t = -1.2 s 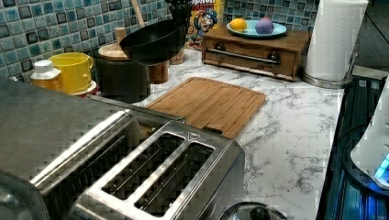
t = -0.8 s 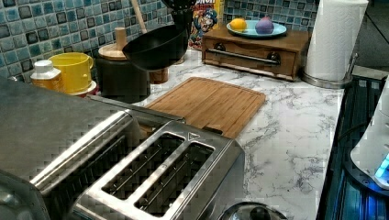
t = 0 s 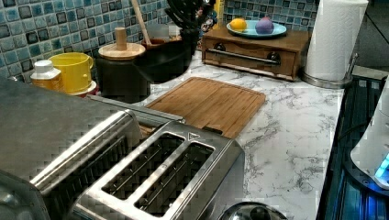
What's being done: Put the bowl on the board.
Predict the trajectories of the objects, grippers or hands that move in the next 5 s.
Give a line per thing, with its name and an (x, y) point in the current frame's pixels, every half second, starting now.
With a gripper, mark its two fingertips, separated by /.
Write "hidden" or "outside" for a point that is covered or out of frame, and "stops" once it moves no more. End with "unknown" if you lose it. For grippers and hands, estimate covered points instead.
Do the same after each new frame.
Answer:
black bowl: (163, 61) (194, 74) (205, 71) (211, 71) (214, 77) (217, 81) (220, 80) stops
black robot gripper: (188, 54)/(191, 55) (218, 67)/(222, 68) (229, 68)/(233, 69) (233, 70)/(237, 71) (235, 75)/(238, 77) (237, 78)/(241, 79) (237, 76)/(245, 77) (234, 74)/(249, 76) (232, 69)/(247, 71) (229, 66)/(243, 68) (229, 67)/(243, 69)

